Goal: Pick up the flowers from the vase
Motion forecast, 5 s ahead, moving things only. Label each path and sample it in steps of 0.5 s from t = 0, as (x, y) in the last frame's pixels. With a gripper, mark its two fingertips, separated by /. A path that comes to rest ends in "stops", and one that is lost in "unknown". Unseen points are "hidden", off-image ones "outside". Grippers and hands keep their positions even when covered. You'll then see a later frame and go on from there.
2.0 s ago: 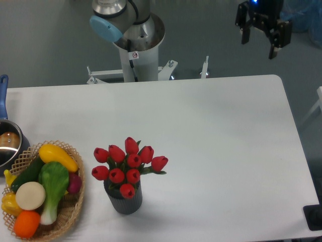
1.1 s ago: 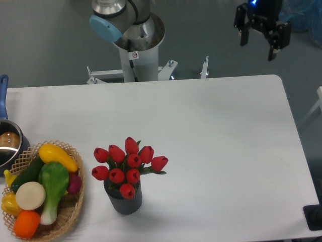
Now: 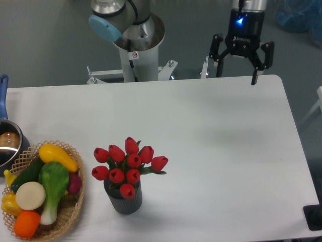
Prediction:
gripper: (251, 83)/(219, 75) (233, 98)/(200, 88) (202, 120)/(173, 105) (196, 137)/(169, 119) (190, 151)/(166, 132) (175, 163)/(152, 143) (165, 165)/(144, 143) (158, 170)/(137, 147) (151, 180)/(133, 156) (140, 181)/(122, 156) (136, 181)/(119, 156)

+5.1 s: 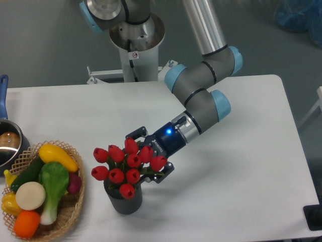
red tulip bouquet: (127, 169) (126, 170) (124, 170) (120, 168) (117, 166) (115, 164) (115, 157) (120, 143) (119, 134) (121, 129) (135, 121)
gripper: (136, 182)/(119, 157) (132, 186)/(116, 160) (129, 189)/(114, 163) (124, 186)/(114, 169) (119, 181)/(114, 172) (118, 179)/(114, 172) (117, 173)/(113, 166) (123, 159)/(118, 152) (120, 151)/(114, 143) (122, 149)/(115, 141) (130, 144)/(122, 136)

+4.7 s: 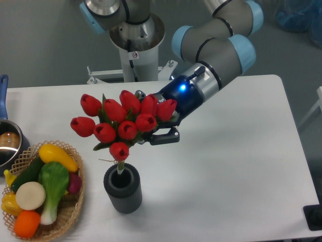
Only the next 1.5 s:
red tulip bouquet: (123, 127) (144, 117) (182, 130) (211, 127)
gripper: (124, 147)/(118, 139) (136, 142)/(128, 133) (179, 145)/(169, 139) (216, 140)/(206, 135)

